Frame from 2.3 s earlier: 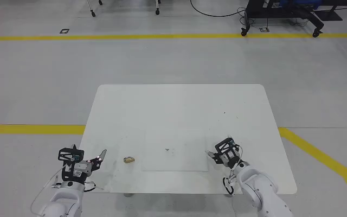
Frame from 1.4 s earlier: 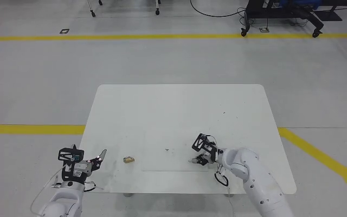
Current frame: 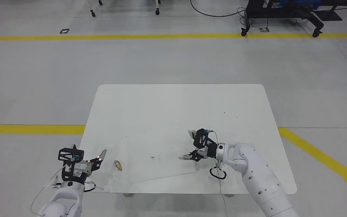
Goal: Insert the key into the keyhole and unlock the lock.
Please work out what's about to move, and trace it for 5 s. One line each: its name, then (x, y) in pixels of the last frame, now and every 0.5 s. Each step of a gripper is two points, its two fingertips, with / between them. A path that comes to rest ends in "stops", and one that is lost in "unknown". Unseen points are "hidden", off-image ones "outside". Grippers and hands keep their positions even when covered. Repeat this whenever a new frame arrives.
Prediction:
small silver key: (152, 157) (152, 157) (153, 156) (158, 151) (162, 145) (170, 134) (174, 129) (175, 113) (166, 119) (157, 125) (151, 132)
robot's left gripper: (73, 147)/(108, 152) (73, 147)/(108, 152) (73, 147)/(108, 152) (73, 147)/(108, 152) (73, 147)/(108, 152) (73, 147)/(108, 152) (76, 146)/(111, 152) (103, 148)/(122, 157) (128, 148)/(125, 151) (144, 139)/(147, 141) (148, 139)/(151, 140)
robot's right gripper: (179, 160)/(189, 132) (159, 170)/(162, 140) (151, 167)/(151, 150) (151, 156)/(151, 156) (159, 148)/(159, 148) (173, 129)/(173, 128) (175, 126)/(175, 125) (177, 110)/(177, 110) (169, 110)/(169, 110) (161, 115)/(161, 115) (150, 129)/(150, 129)

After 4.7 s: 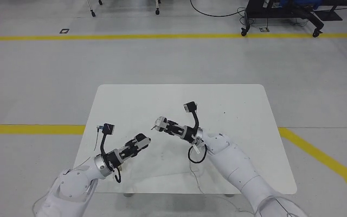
small silver key: (154, 127) (150, 136) (149, 139) (151, 141) (151, 145) (156, 141) (163, 135) (166, 131) stops
robot's left gripper: (146, 138)/(149, 140) (148, 140)/(150, 140) (150, 140)/(150, 140) (148, 145)/(148, 145) (150, 148)/(150, 149) (151, 149)/(152, 149) (133, 144)/(142, 145) (112, 137)/(122, 139) (96, 140)/(121, 147) (101, 162)/(128, 162) (109, 161)/(127, 161)
robot's right gripper: (155, 122)/(155, 122) (149, 131)/(149, 131) (149, 135)/(149, 135) (153, 138)/(153, 137) (152, 145)/(153, 144) (152, 147)/(152, 147) (158, 141)/(158, 141) (169, 131)/(169, 131) stops

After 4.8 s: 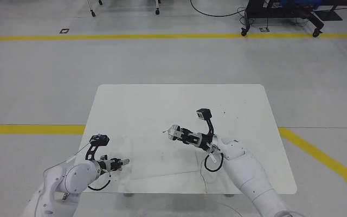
brass padlock: (118, 165) (119, 165) (120, 154) (120, 139) (122, 133) (133, 134) (147, 130) (160, 124) (154, 120) (149, 116) (153, 115)
small silver key: (166, 131) (166, 131) (166, 131) (165, 129) (164, 124) (169, 111) (189, 98) (209, 91) (196, 87) (184, 85) (178, 89)
robot's left gripper: (105, 161)/(130, 161) (116, 163)/(119, 163) (119, 153)/(119, 153) (117, 135)/(117, 135) (119, 130)/(119, 130) (126, 133)/(126, 133) (147, 128)/(147, 127) (158, 123)/(158, 122) (137, 112)/(137, 112) (143, 116)/(143, 116) (151, 118)/(151, 118)
robot's right gripper: (169, 131)/(169, 131) (169, 131)/(169, 131) (169, 131)/(169, 131) (169, 131)/(169, 131) (164, 123)/(164, 123) (168, 114)/(168, 114) (194, 97)/(194, 97) (214, 93)/(214, 93) (194, 87)/(194, 87) (187, 85)/(187, 85) (176, 88)/(176, 89)

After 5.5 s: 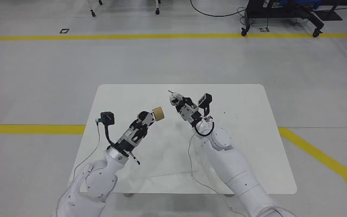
brass padlock: (157, 114) (156, 112) (155, 111) (155, 110) (158, 109) (157, 106) (155, 103) (155, 102) (153, 104) (152, 106) (156, 109)
small silver key: (171, 92) (165, 98) (160, 102) (160, 102) (160, 103) (159, 105) (158, 107) (159, 105) (163, 101) (169, 97) (172, 94)
robot's left gripper: (152, 114)/(152, 114) (148, 109)/(148, 109) (152, 112)/(152, 112) (149, 109)/(149, 109) (153, 107)/(154, 107) (153, 108)/(153, 108) (153, 101)/(153, 101) (154, 102)/(155, 102) (154, 108)/(154, 108) (145, 105)/(145, 105) (149, 110)/(149, 110)
robot's right gripper: (173, 93)/(173, 93) (162, 103)/(162, 104) (162, 102)/(162, 102) (162, 103)/(162, 103) (159, 105)/(159, 106) (162, 103)/(162, 103) (159, 107)/(159, 107) (159, 107)/(159, 107) (162, 104)/(162, 104) (175, 96)/(175, 96) (175, 95)/(175, 95)

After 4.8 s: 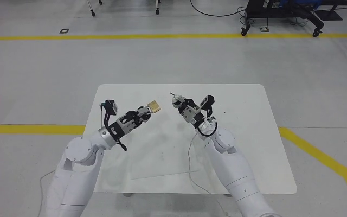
brass padlock: (153, 107) (160, 111) (164, 114) (164, 116) (159, 119) (156, 122) (143, 119) (142, 115) (147, 114) (155, 112) (158, 113)
small silver key: (173, 94) (170, 94) (165, 97) (162, 102) (159, 107) (164, 108) (168, 110) (166, 107) (172, 109) (179, 113) (178, 120)
robot's left gripper: (149, 109)/(149, 109) (156, 113)/(156, 113) (161, 116)/(161, 116) (161, 117)/(162, 117) (159, 115)/(159, 115) (160, 118)/(160, 118) (150, 115)/(150, 115) (149, 111)/(149, 111) (150, 112)/(151, 112) (158, 107)/(159, 107) (159, 108)/(159, 108)
robot's right gripper: (175, 95)/(175, 95) (172, 95)/(172, 95) (166, 98)/(166, 98) (165, 102)/(164, 102) (160, 108)/(160, 108) (167, 109)/(167, 109) (170, 111)/(170, 111) (167, 109)/(167, 109) (189, 99)/(189, 99) (183, 114)/(183, 115) (182, 115)/(182, 115)

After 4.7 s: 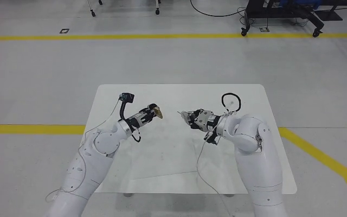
brass padlock: (157, 112) (158, 113) (159, 117) (162, 121) (159, 120) (157, 118) (158, 115) (158, 115) (160, 116) stops
small silver key: (181, 113) (176, 124) (173, 128) (167, 131) (166, 132) (165, 128) (166, 122) (169, 126) (168, 126) stops
robot's left gripper: (159, 108)/(159, 108) (160, 108)/(160, 108) (161, 112)/(162, 112) (161, 116)/(161, 116) (159, 117)/(160, 117) (159, 115)/(159, 114) (160, 113)/(159, 112) stops
robot's right gripper: (182, 114)/(182, 115) (178, 125)/(178, 126) (175, 129)/(175, 129) (170, 132)/(170, 132) (170, 134)/(170, 134) (168, 128)/(168, 128) (169, 124)/(169, 123) (172, 129)/(172, 128) (170, 126)/(170, 126) stops

